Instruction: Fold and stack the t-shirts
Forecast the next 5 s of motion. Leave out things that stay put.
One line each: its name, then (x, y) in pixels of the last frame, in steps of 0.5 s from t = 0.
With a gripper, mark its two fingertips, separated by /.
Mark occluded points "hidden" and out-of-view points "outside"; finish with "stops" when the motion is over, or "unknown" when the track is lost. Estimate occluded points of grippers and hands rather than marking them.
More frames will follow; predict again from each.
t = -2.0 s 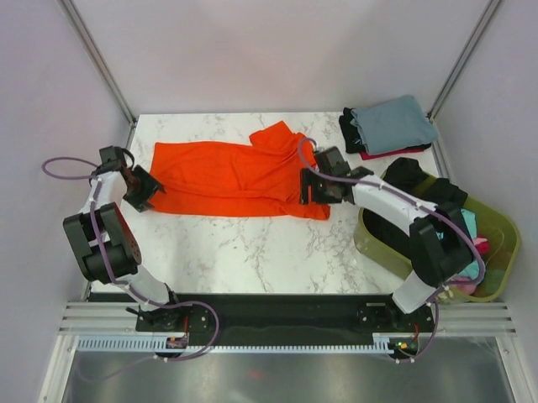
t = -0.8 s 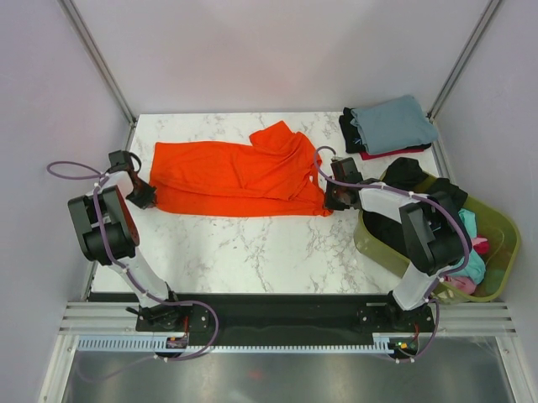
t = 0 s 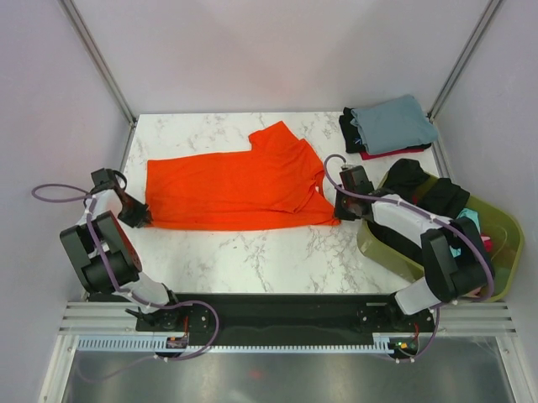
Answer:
orange t-shirt: (245, 186) (245, 187) (245, 187) (245, 187) (245, 187) (244, 190) (238, 199) (240, 199) (240, 199) (240, 198) (247, 187)
green laundry basket with clothes: (440, 238) (440, 238) (440, 238) (447, 231) stops
robot's left gripper: (148, 223)/(150, 220) (137, 214)/(154, 194) (155, 200)/(174, 186) (165, 198)/(183, 185) (169, 199)/(187, 186) (170, 199)/(188, 186) (169, 197)/(187, 185) (169, 198)/(187, 185) (169, 198)/(187, 186) (168, 200)/(187, 187) (153, 175)/(173, 160)
robot's right gripper: (334, 216)/(337, 216) (326, 205)/(344, 206) (285, 124)/(302, 125) (273, 119)/(290, 121) (272, 111)/(288, 115) (277, 147)/(295, 150) (264, 181)/(284, 179) (274, 148)/(293, 148) (279, 160)/(294, 160) (280, 157)/(280, 157) (284, 114)/(284, 114)

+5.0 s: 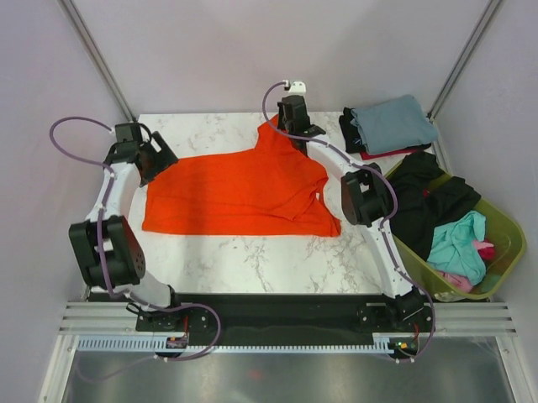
orange t-shirt: (247, 187) (249, 181) (249, 183) (249, 184) (249, 184) (249, 184) (247, 189) (246, 199) (245, 201) (241, 202) (240, 202)
robot's left gripper: (154, 177)/(175, 161) (149, 156)/(166, 143) (157, 159)/(172, 149) (153, 149)/(167, 140) (162, 156)/(167, 152) (165, 155)/(165, 155) (165, 166)/(165, 166) (159, 171)/(159, 171) (154, 163)/(154, 163) (137, 189)/(141, 184) (141, 168)/(154, 156)
robot's right gripper: (282, 116)/(282, 116) (286, 110)/(286, 110) (283, 120)/(283, 120) (283, 126)/(283, 126) (285, 131)/(285, 131) (285, 129)/(285, 129) (294, 145)/(294, 145) (301, 165)/(301, 165) (307, 181)/(307, 181) (308, 203)/(328, 201) (289, 203)/(309, 199)

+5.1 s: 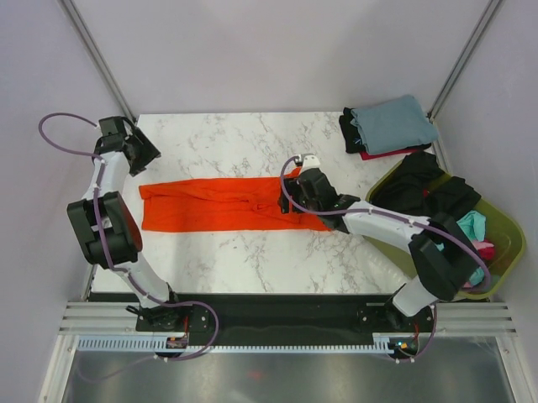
orange t-shirt: (240, 202) (240, 202) (240, 191) (252, 213) (254, 215) (253, 212) (252, 206) (248, 196) stops
robot's left gripper: (144, 167)/(158, 155) (169, 168)/(182, 161) (208, 192)/(221, 190) (235, 241)/(250, 236) (234, 186)/(253, 183) (239, 150)/(253, 148) (245, 147)/(245, 147) (230, 113)/(247, 115) (223, 127)/(246, 131) (195, 197)/(215, 193) (205, 244)/(223, 240)
robot's right gripper: (279, 202)/(299, 198) (290, 207)/(309, 206) (288, 162)/(305, 165) (264, 130)/(276, 136) (257, 111)/(271, 115) (318, 118)/(338, 121) (335, 199)/(357, 200) (337, 207)/(359, 208) (314, 212)/(333, 213) (264, 248)/(283, 243) (285, 250)/(306, 245)

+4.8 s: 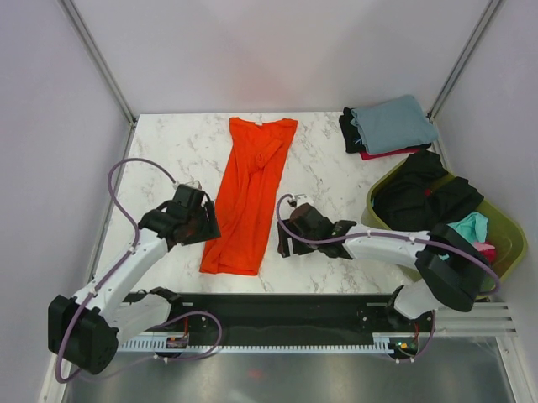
orange t-shirt: (248, 196) (248, 196) (249, 197) (250, 198) (250, 198) (250, 198) (254, 198) (258, 198) (262, 200) (263, 190) (261, 173)
robot's left gripper: (200, 238)/(219, 233) (205, 256)/(225, 251) (216, 254)/(216, 254) (226, 266)/(254, 266) (201, 245)/(228, 237) (204, 256)/(229, 248) (212, 264)/(231, 258) (230, 270)/(238, 268) (238, 267)/(238, 267) (245, 244)/(245, 244) (237, 198)/(237, 198)
robot's right gripper: (279, 250)/(300, 245) (293, 251)/(314, 246) (300, 252)/(322, 247) (301, 254)/(323, 250) (267, 269)/(286, 265) (251, 267)/(262, 264) (282, 267)/(282, 267) (283, 265)/(283, 265) (295, 268)/(295, 268) (294, 250)/(294, 250) (295, 200)/(295, 200)

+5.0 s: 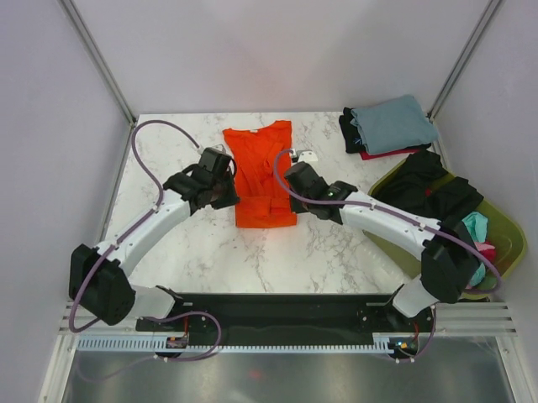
robot's left gripper: (237, 201)/(237, 201) (235, 176)/(235, 176) (226, 152)/(239, 146) (215, 169)/(230, 164) (209, 182)/(223, 179) (211, 181)/(224, 178) stops
robot's right gripper: (295, 202)/(295, 202) (289, 180)/(289, 180) (285, 147)/(304, 147) (256, 200)/(275, 195) (255, 194)/(273, 190) (254, 189)/(272, 185) (258, 146)/(277, 145) (259, 173)/(273, 171) (247, 179)/(261, 177) (252, 158)/(267, 157) (255, 131)/(276, 128)

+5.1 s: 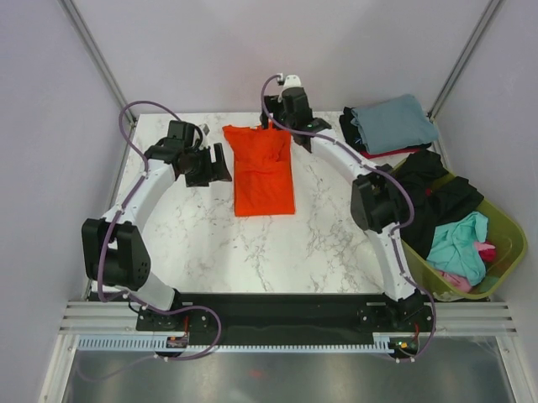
orange t-shirt: (261, 167) (261, 167) (261, 167) (261, 167) (262, 169) (266, 191) (269, 206) (266, 208) (265, 196) stops
robot's left gripper: (209, 184)/(230, 180) (218, 217)/(236, 211) (226, 216)/(242, 210) (234, 213)/(244, 209) (241, 212)/(241, 212) (248, 220)/(248, 220) (242, 216)/(242, 216) (235, 190)/(235, 190) (230, 170)/(248, 164) (221, 155)/(243, 149) (228, 166)/(251, 163)
robot's right gripper: (263, 119)/(285, 116) (289, 182)/(309, 182) (287, 212)/(302, 214) (285, 211)/(294, 212) (291, 214)/(291, 214) (304, 220)/(304, 220) (309, 214)/(309, 214) (298, 187)/(298, 187) (288, 170)/(306, 172) (295, 175)/(316, 179) (287, 174)/(299, 178)

